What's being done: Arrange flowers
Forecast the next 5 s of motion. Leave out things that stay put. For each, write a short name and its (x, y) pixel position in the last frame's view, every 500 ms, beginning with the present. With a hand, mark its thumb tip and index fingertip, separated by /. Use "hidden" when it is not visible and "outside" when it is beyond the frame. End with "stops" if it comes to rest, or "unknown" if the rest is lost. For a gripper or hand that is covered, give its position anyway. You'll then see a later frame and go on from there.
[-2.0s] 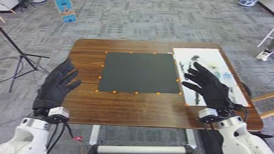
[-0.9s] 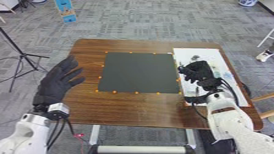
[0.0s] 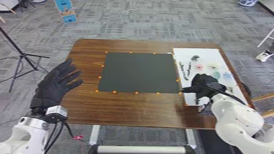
dark green leafy stem: (197, 95) (197, 95) (197, 95) (197, 95) hidden hidden (193, 98) stops
left: (56, 71)/(71, 59) (56, 71)/(70, 59) (56, 72)/(70, 59) (56, 72)/(70, 59) (57, 72)/(71, 60) (57, 73)/(71, 60) (52, 72)/(66, 59) stops
right: (182, 90)/(195, 78) (187, 94)/(200, 80) (191, 98)/(203, 83) (190, 101)/(198, 86) (189, 101)/(190, 85) (187, 100)/(191, 86) (180, 86)/(188, 72) (185, 90)/(186, 77) (196, 98)/(189, 88) (196, 100)/(190, 91) (189, 102)/(185, 94)

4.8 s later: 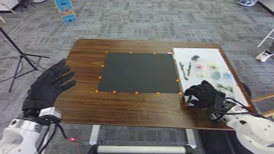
dark green leafy stem: (193, 98) (191, 100) (191, 100) (181, 89) (160, 79) (137, 76) (125, 80) (126, 88) (131, 95) stops
left: (51, 72)/(65, 59) (53, 72)/(66, 60) (53, 72)/(66, 61) (51, 73)/(65, 61) (43, 72)/(60, 59) (38, 71)/(58, 57) (36, 69)/(59, 55) (36, 67)/(59, 53) (32, 66)/(56, 52) (11, 68)/(39, 55) (8, 71)/(35, 59)
right: (191, 102)/(185, 93) (188, 103)/(186, 95) (188, 103)/(185, 95) (178, 91)/(176, 83) (157, 81)/(154, 75) (134, 78)/(130, 73) (121, 81)/(117, 77) (118, 85)/(111, 82) (118, 83)/(106, 79) (134, 75)/(118, 69) (149, 92)/(132, 89)

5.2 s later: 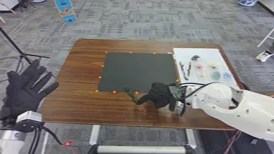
dark green leafy stem: (131, 95) (131, 94) (131, 94) (131, 94) (130, 95) (130, 95) (128, 93) (126, 91) (125, 89) (123, 85) (121, 82)
left: (11, 72)/(37, 60) (13, 71)/(39, 60) (14, 71)/(40, 60) (14, 71)/(41, 60) (14, 71)/(41, 60) (14, 71)/(41, 60) (15, 71)/(41, 60) stops
right: (154, 104)/(137, 103) (148, 102)/(134, 103) (141, 101)/(131, 101) (142, 101)/(132, 101) (145, 101)/(133, 101) (147, 101)/(135, 101) (142, 99)/(131, 99) (135, 96)/(125, 97) (128, 94)/(119, 95) (130, 94)/(121, 94) (132, 93)/(123, 94)

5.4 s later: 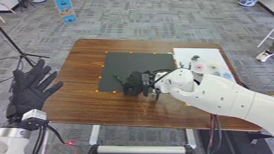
left: (17, 70)/(43, 60) (12, 74)/(37, 64) (6, 79)/(31, 67) (2, 82)/(27, 70) (4, 80)/(28, 68) (5, 79)/(29, 68) (6, 80)/(30, 68) (7, 80)/(31, 68) (9, 79)/(32, 68) (24, 74)/(43, 63) (35, 71)/(52, 59)
right: (133, 93)/(125, 93) (136, 92)/(128, 91) (139, 91)/(131, 89) (139, 90)/(132, 88) (131, 93)/(123, 90) (130, 95)/(122, 91) (137, 89)/(130, 86) (130, 89)/(124, 85) (127, 89)/(121, 85) (144, 72)/(144, 65) (184, 62)/(191, 53)

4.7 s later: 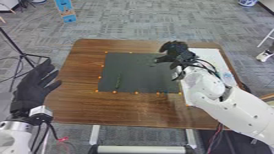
branching yellow-green sprig: hidden (223, 92) (223, 92) (223, 92) (223, 91) (222, 90) (214, 86) (194, 74) (174, 74) (154, 77) (137, 79)
left: (33, 71)/(50, 59) (37, 71)/(54, 59) (36, 72)/(54, 61) (35, 73)/(54, 62) (35, 74)/(54, 63) (35, 74)/(54, 64) (34, 75)/(53, 64) (33, 75)/(52, 65) (34, 74)/(54, 64) (36, 73)/(56, 64) (38, 72)/(57, 63)
right: (155, 60)/(161, 50) (203, 64)/(212, 54) (215, 80)/(223, 69) (227, 96)/(235, 84) (228, 101)/(235, 89) (222, 98)/(228, 88) (211, 91)/(217, 81) (193, 75)/(198, 66) (172, 76)/(175, 66) (150, 80)/(152, 71) (133, 84)/(133, 74)

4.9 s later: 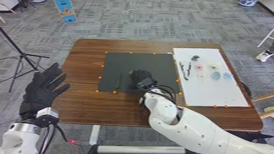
V-shaped dark green sprig: (186, 71) (186, 71) (186, 71) (186, 71) (186, 71) (186, 71) (186, 71) (184, 71) (178, 73) (166, 79) (160, 81)
left: (38, 72)/(57, 63) (38, 72)/(57, 63) (38, 73)/(57, 63) (37, 74)/(57, 64) (35, 74)/(56, 64) (35, 74)/(55, 65) (34, 75)/(54, 65) (34, 75)/(54, 65) (33, 74)/(53, 65) (31, 71)/(51, 62) (30, 71)/(50, 61)
right: (133, 84)/(133, 74) (134, 85)/(135, 75) (136, 86)/(138, 76) (135, 85)/(141, 74) (145, 81)/(155, 70) (166, 78)/(176, 67) (182, 77)/(189, 65) (181, 78)/(184, 67) (174, 81)/(174, 70) (164, 87)/(164, 76) (158, 89)/(157, 80)

